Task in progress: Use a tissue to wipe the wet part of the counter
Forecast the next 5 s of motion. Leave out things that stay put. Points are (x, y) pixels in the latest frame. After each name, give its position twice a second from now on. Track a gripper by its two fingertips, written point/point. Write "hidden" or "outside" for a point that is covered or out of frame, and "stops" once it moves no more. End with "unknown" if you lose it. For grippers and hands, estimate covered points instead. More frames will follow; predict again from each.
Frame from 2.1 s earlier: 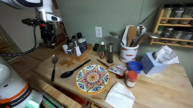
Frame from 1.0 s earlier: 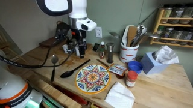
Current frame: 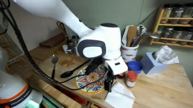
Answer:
white tissue: (120, 97) (120, 97) (119, 94) (116, 87) (112, 81) (94, 68) (78, 59) (67, 62) (61, 61) (60, 52) (60, 54)
gripper: (110, 91)/(114, 79) (110, 98)/(117, 88) (114, 95)/(119, 89) (116, 90)/(117, 89) (109, 77)/(110, 77) (85, 61)/(85, 61) (70, 55)/(70, 55) (61, 61)/(61, 61) (56, 56)/(56, 56) (54, 52)/(54, 52) (55, 53)/(55, 53)

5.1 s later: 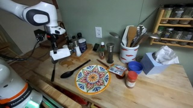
white tissue: (60, 54) (65, 59) (68, 63) (67, 63) (64, 61) (63, 59) (64, 58) (70, 59) (75, 62) (73, 63) (66, 62)
gripper: (56, 54)/(55, 53) (61, 58)/(61, 58) (65, 64)/(65, 64) (66, 65)/(66, 65) (62, 64)/(62, 64) (58, 63)/(58, 63) (63, 60)/(63, 60) (69, 61)/(69, 61) (74, 63)/(74, 63) (71, 66)/(71, 66) (62, 65)/(62, 65)

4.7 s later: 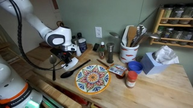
white tissue: (70, 64) (62, 61) (65, 59) (67, 61) (69, 64) (70, 65) (64, 64) (60, 62) (67, 60) (73, 62) (67, 60)
gripper: (67, 66)/(67, 66) (58, 64)/(58, 64) (63, 61)/(63, 61) (71, 62)/(71, 62) (73, 66)/(73, 66) (67, 70)/(66, 70) (60, 67)/(60, 67) (57, 64)/(57, 64) (66, 63)/(65, 63) (72, 65)/(72, 65) (67, 63)/(67, 63)

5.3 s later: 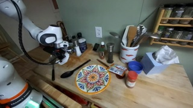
white tissue: (64, 59) (67, 58) (73, 59) (74, 60) (64, 61) (61, 60) (66, 62) (70, 66) (67, 67) (66, 63) (65, 59)
gripper: (61, 62)/(61, 62) (67, 60)/(67, 60) (74, 62)/(74, 62) (74, 63)/(74, 63) (63, 63)/(62, 63) (58, 62)/(58, 62) (65, 64)/(65, 64) (68, 69)/(67, 69) (64, 71)/(64, 70) (58, 67)/(58, 67) (63, 62)/(63, 62)

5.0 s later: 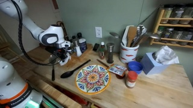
white tissue: (65, 59) (70, 59) (77, 59) (78, 62) (72, 61) (64, 61) (63, 62) (68, 64) (69, 66) (69, 62) (75, 62)
gripper: (63, 62)/(63, 62) (70, 60)/(70, 60) (77, 63)/(77, 63) (77, 64)/(77, 64) (70, 63)/(70, 63) (60, 64)/(60, 64) (60, 64)/(60, 64) (66, 67)/(66, 67) (67, 68)/(67, 68) (64, 63)/(64, 63) (70, 58)/(70, 58)

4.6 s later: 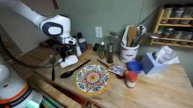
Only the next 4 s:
white tissue: (69, 61) (76, 63) (84, 64) (94, 70) (106, 79) (118, 88) (120, 92) (121, 93) (121, 95)
gripper: (64, 62)/(64, 61) (72, 59)/(72, 59) (81, 64)/(81, 64) (84, 63)/(84, 63) (100, 72)/(101, 72) (112, 84)/(112, 83) (116, 85)/(116, 84) (110, 87)/(114, 82) (93, 77)/(98, 70)

